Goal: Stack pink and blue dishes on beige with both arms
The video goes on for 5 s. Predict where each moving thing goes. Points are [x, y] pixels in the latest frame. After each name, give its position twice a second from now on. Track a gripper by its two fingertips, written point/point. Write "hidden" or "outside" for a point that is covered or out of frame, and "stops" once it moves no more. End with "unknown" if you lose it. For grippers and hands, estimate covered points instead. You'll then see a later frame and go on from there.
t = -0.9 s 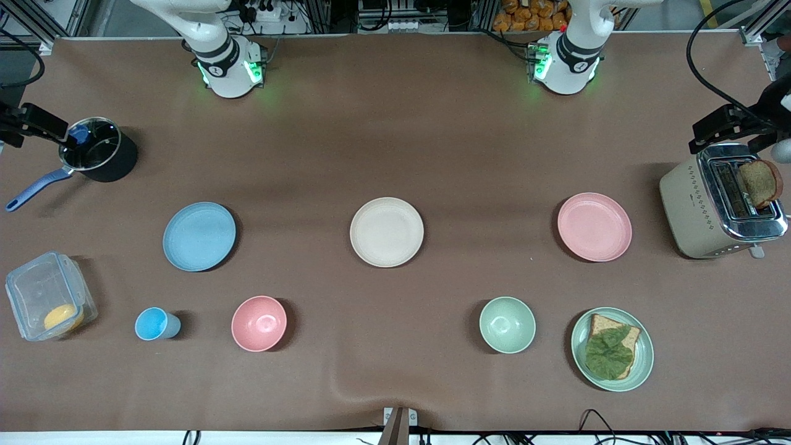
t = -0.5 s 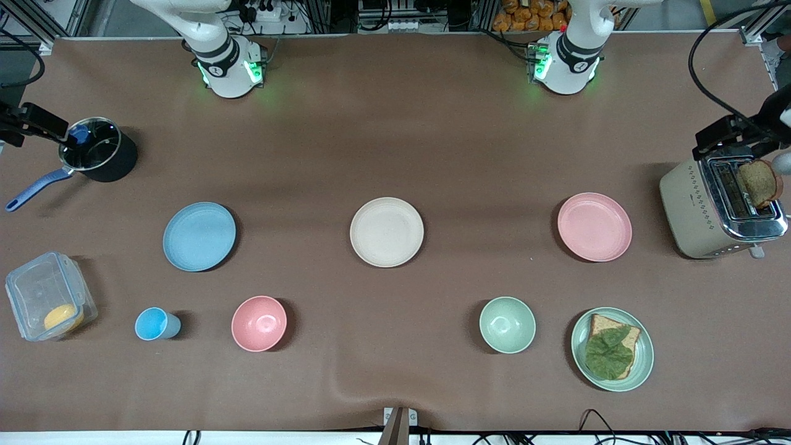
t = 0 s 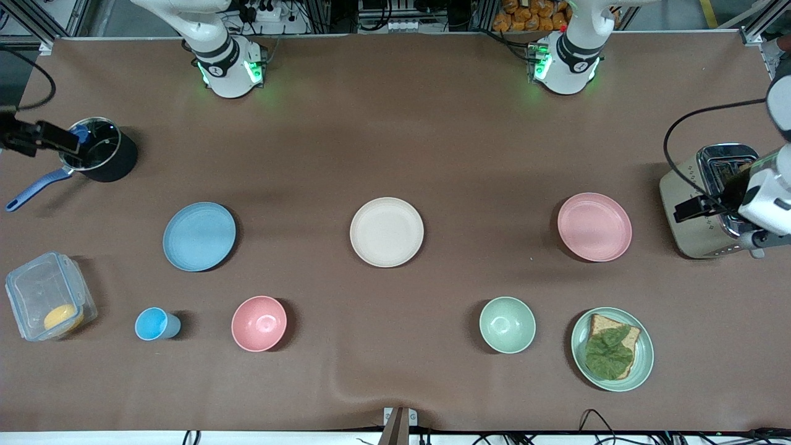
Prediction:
blue plate: [199, 236] [199, 236] [199, 236] [199, 236] [199, 236] [200, 235] [202, 226] [192, 221] [192, 219] [209, 222] [226, 224]
pink plate: [595, 227] [595, 227] [595, 227] [595, 227] [595, 227] [595, 227] [595, 229] [595, 237] [572, 240] [504, 231] [449, 225]
robot's left gripper: [678, 218]/[722, 211] [648, 229]/[686, 222] [637, 230]/[671, 222] [633, 237]/[663, 228] [626, 237]/[656, 231] [618, 235]/[649, 229] [617, 234]/[637, 231] [626, 234]/[630, 234] [631, 237]/[633, 237] [573, 230]/[575, 230] [462, 217]/[464, 216]
robot's right gripper: [38, 153]/[84, 156] [80, 209]/[112, 213] [110, 230]/[138, 234] [129, 228]/[156, 229] [154, 222]/[179, 223] [165, 223]/[180, 223] [173, 223]/[174, 223] [164, 222]/[165, 222] [154, 214]/[155, 214] [162, 212]/[163, 212] [187, 209]/[188, 209]

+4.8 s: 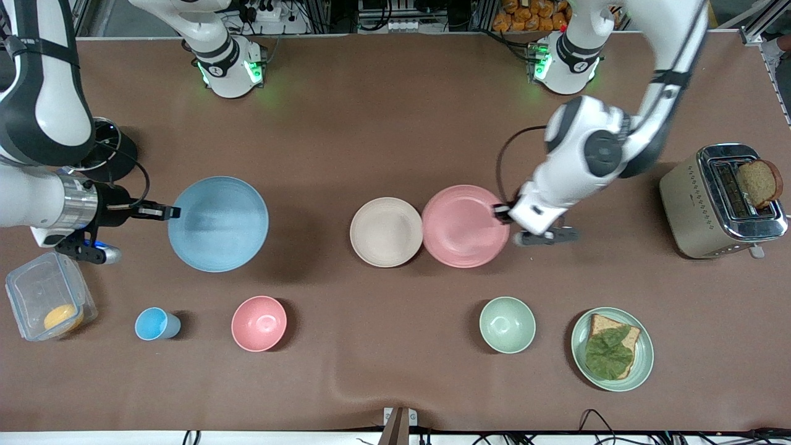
blue plate: [219, 224] [236, 224] [254, 225] [275, 225] [306, 224] [332, 221] [360, 217] [381, 220] [388, 224] stops
pink plate: [466, 226] [426, 223] [394, 220] [385, 222] [387, 226] stops
robot's left gripper: [504, 222]/[506, 221] [443, 215]/[444, 215] [426, 213]/[428, 213] [418, 214]/[420, 214] [418, 218]/[420, 218] [413, 229]/[429, 225] [519, 248]/[555, 238] [631, 211]/[675, 203] [653, 191]/[704, 187] [656, 183]/[707, 179] [654, 178]/[706, 174]
robot's right gripper: [177, 212]/[178, 212] [197, 207]/[198, 207] [213, 206]/[214, 206] [239, 203]/[240, 204] [272, 202]/[273, 203] [299, 199]/[300, 200] [325, 196]/[326, 196] [354, 199]/[354, 199] [359, 204]/[360, 204] [358, 204]/[359, 204] [334, 193]/[352, 205]

